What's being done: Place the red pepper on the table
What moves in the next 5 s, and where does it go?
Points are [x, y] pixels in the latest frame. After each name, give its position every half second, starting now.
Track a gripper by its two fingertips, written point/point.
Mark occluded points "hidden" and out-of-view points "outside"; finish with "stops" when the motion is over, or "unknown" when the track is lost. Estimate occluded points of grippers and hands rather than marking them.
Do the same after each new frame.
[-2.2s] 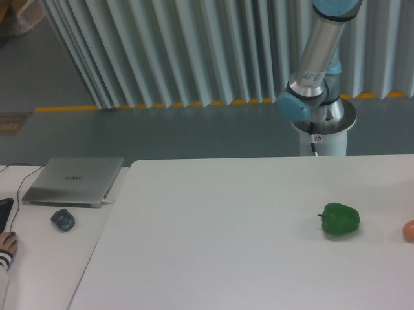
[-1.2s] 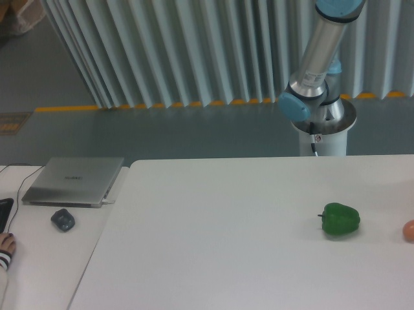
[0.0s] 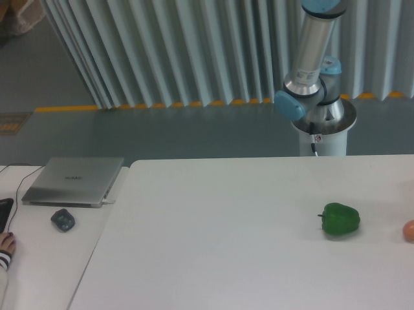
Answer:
gripper: outside outside [389, 249]/[381, 246] [406, 249]/[377, 240] outside/[381, 230] outside outside outside outside outside outside

